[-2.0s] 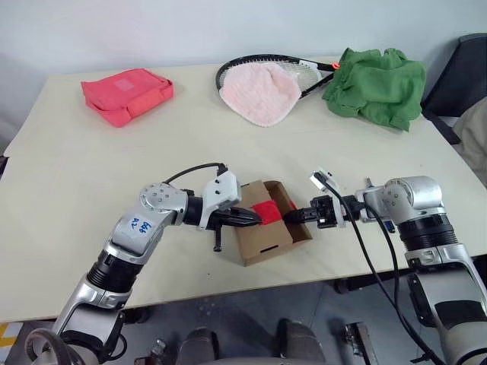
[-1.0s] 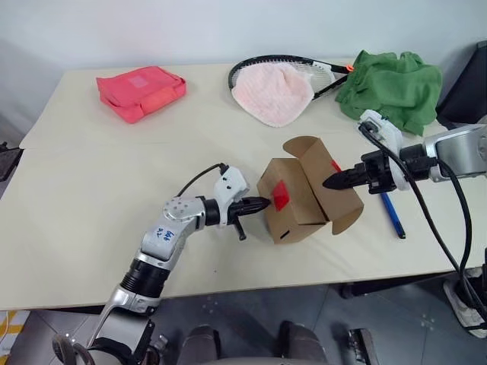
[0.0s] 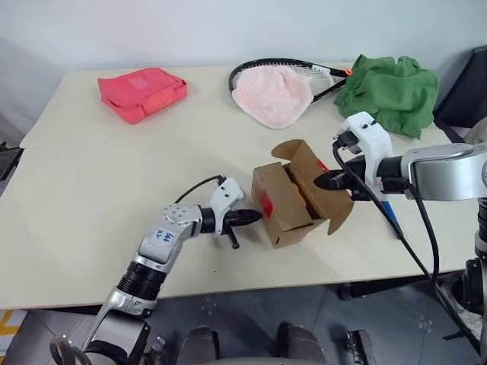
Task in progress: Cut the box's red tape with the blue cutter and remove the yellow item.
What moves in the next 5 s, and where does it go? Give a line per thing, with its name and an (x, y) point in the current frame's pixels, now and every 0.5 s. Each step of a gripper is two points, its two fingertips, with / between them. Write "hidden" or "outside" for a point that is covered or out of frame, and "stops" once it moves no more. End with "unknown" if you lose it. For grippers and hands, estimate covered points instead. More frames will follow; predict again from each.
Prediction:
brown cardboard box with red tape: (299, 195) (297, 199) (296, 204) (300, 201) (302, 198) (293, 210) (292, 207) (298, 199) (302, 194) (300, 204) (301, 201)
yellow plush toy: (291, 201) (289, 206) (287, 210) (288, 209) (287, 208) (281, 215) (282, 211) (287, 204) (288, 199) (287, 208) (288, 204)
left gripper: (262, 214)/(261, 217) (273, 208)/(272, 211) (285, 201)/(284, 204) (272, 212)/(271, 215) (250, 225)/(249, 228) (250, 230)/(249, 233) (261, 210)/(261, 213) (278, 221)/(277, 224) (266, 221)/(265, 224) (245, 233)/(244, 236) (269, 193)/(268, 196)
right gripper: (314, 180)/(314, 183) (315, 182)/(316, 186) (316, 184)/(317, 188) (327, 180)/(328, 184) (338, 177)/(339, 180) (322, 190)/(324, 194) (320, 188)/(322, 191) (327, 181)/(328, 184) (335, 176)/(336, 179) (328, 182)/(330, 186) (329, 180)/(330, 184)

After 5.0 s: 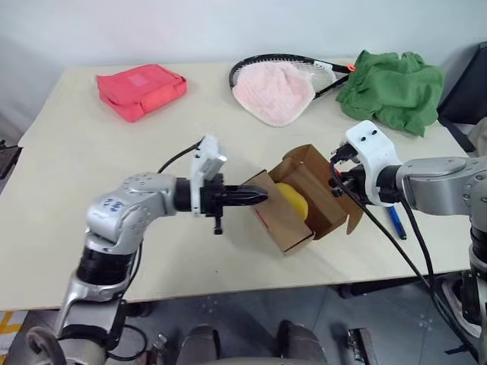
brown cardboard box with red tape: (301, 201) (299, 197) (298, 199) (289, 207) (287, 206) (286, 199) (288, 197) (292, 199) (296, 202) (300, 201) (304, 203)
yellow plush toy: (288, 204) (286, 202) (283, 203) (262, 210) (257, 209) (252, 204) (248, 204) (251, 206) (254, 208) (243, 200) (166, 168)
left gripper: (269, 193)/(268, 196) (268, 203)/(267, 206) (259, 211)/(258, 214) (245, 224)/(244, 227) (241, 222)/(241, 227) (217, 209)/(223, 225) (161, 201)/(170, 227) (197, 200)/(202, 223) (233, 200)/(234, 220) (241, 189)/(240, 202) (158, 163)/(163, 171)
right gripper: (329, 180)/(330, 184) (326, 175)/(328, 178) (331, 176)/(333, 180) (323, 184)/(324, 188) (318, 186)/(319, 190) (324, 179)/(320, 190) (370, 178)/(359, 222) (364, 185)/(353, 233) (357, 192)/(347, 245) (349, 196)/(339, 250) (321, 183)/(312, 238)

